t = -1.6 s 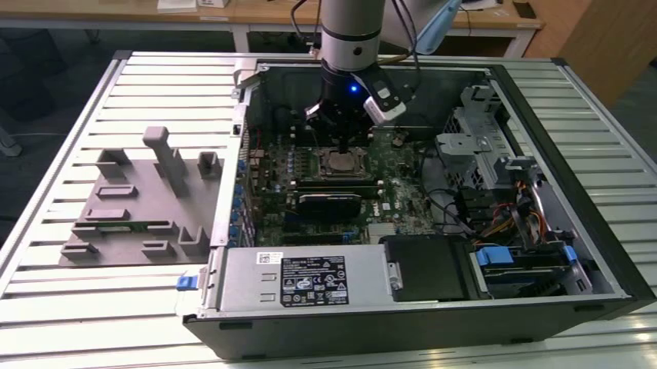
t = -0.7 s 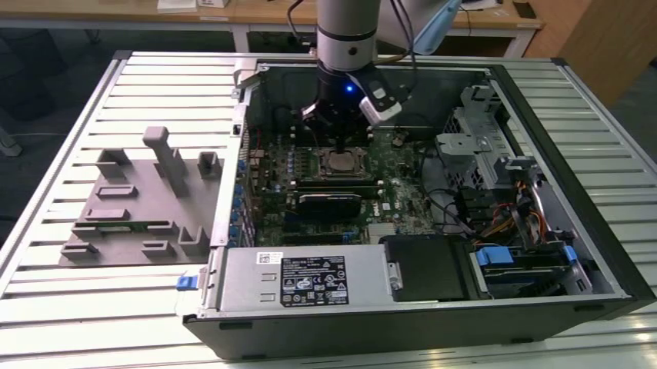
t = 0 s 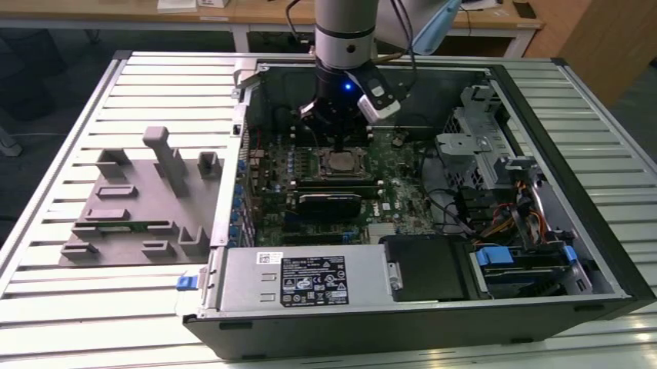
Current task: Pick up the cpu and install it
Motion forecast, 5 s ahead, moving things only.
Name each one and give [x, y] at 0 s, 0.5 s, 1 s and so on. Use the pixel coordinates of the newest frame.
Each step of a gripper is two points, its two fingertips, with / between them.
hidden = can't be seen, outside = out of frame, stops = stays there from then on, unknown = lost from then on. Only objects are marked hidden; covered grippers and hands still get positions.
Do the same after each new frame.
gripper: [338, 150]/[338, 150] [338, 147]/[338, 147] [336, 146]/[335, 146] [330, 146]/[330, 146] [331, 143]/[331, 143] [328, 142]/[328, 142] [322, 142]/[321, 142] [319, 141]/[319, 141] [321, 137]/[320, 138] [317, 137]/[317, 137] [312, 136]/[312, 136]

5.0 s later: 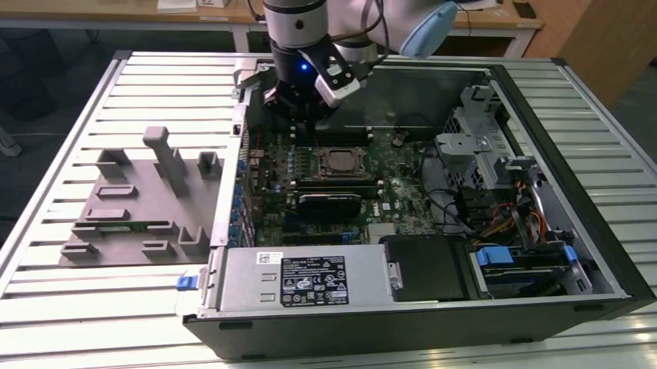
metal CPU socket lever: [315, 137] [315, 137] [315, 137] [315, 137] [315, 137] [316, 137] [317, 136] [320, 135] [327, 137] [335, 140] [338, 140]
gripper: [312, 136]/[312, 136] [311, 132]/[311, 132] [307, 132]/[307, 132] [305, 128]/[305, 128] [305, 126]/[305, 126] [304, 125]/[304, 125] [307, 124]/[307, 125] [312, 125]/[312, 125] [318, 125]/[317, 125] [323, 125]/[323, 125] [323, 125]/[323, 125]

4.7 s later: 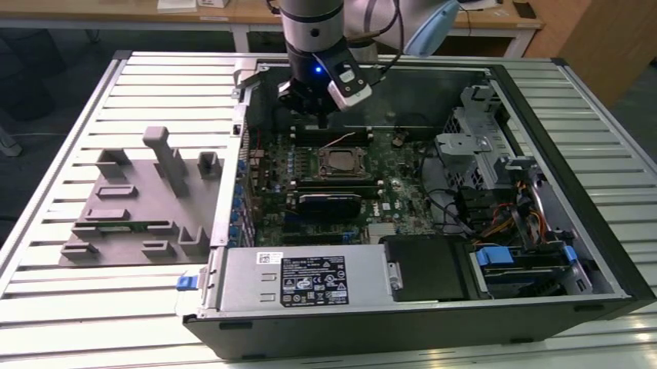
gripper: [323, 125]/[323, 125] [323, 125]/[323, 125] [325, 126]/[324, 126] [326, 128]/[325, 128] [332, 129]/[331, 129] [335, 132]/[334, 132] stops

